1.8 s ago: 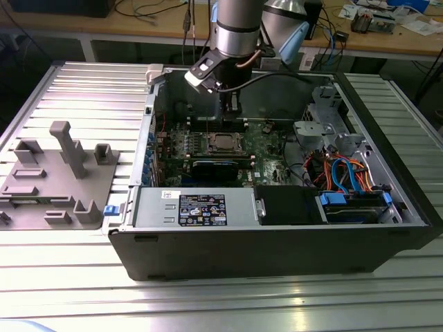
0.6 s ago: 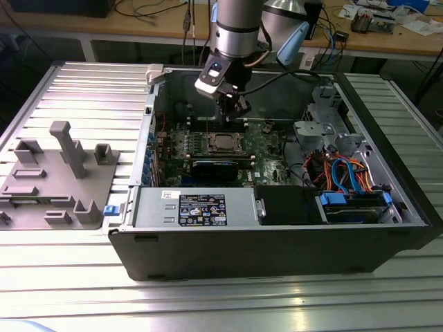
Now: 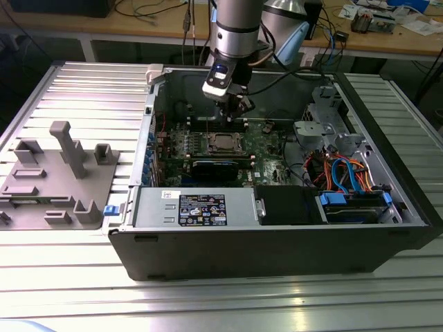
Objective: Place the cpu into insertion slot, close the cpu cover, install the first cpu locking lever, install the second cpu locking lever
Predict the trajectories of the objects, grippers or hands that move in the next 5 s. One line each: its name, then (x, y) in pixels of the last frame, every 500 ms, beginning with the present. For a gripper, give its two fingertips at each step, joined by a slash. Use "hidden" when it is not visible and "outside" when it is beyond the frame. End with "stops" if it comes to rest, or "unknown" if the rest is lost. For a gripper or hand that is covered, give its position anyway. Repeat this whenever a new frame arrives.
gripper: (227, 126)/(227, 126) (228, 126)/(227, 126) (228, 126)/(228, 126) (228, 127)/(228, 126) (228, 127)/(228, 127) (228, 127)/(228, 127) (229, 127)/(228, 127) (229, 125)/(228, 125) (226, 125)/(225, 125) (221, 125)/(221, 125) (218, 125)/(218, 125)

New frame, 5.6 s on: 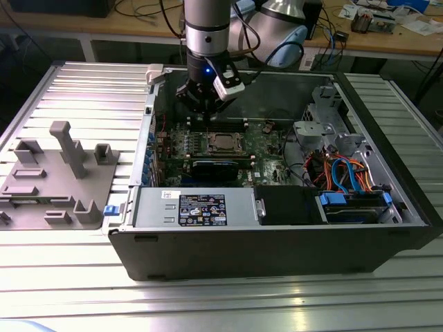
metal CPU locking lever: (207, 124) (207, 124) (207, 124) (207, 124) (207, 124) (211, 125) (216, 126) (220, 126) stops
gripper: (206, 125)/(206, 125) (204, 123)/(204, 123) (202, 122)/(202, 122) (202, 120)/(202, 120) (202, 117)/(201, 117) (203, 116)/(203, 116) (206, 116)/(206, 116) stops

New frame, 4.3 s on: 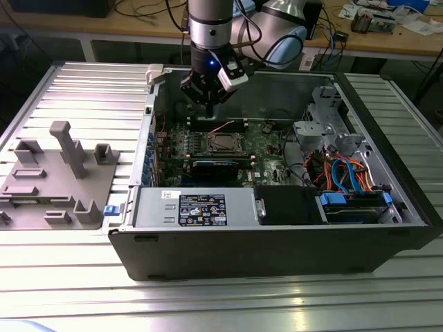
gripper: (209, 115)/(209, 115) (210, 116)/(209, 116) (210, 116)/(209, 116) (210, 116)/(209, 116) (210, 116)/(209, 116) (210, 116)/(209, 116) (211, 118)/(210, 118) (214, 120)/(213, 120) (214, 122)/(214, 122) (220, 122)/(220, 122) (223, 122)/(223, 122)

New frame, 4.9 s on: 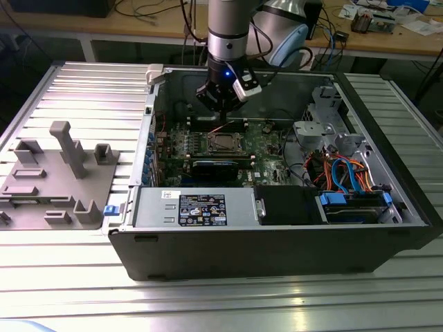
gripper: (223, 122)/(223, 122) (226, 122)/(226, 122) (228, 124)/(228, 124) (229, 125)/(229, 125) (230, 126)/(229, 126) stops

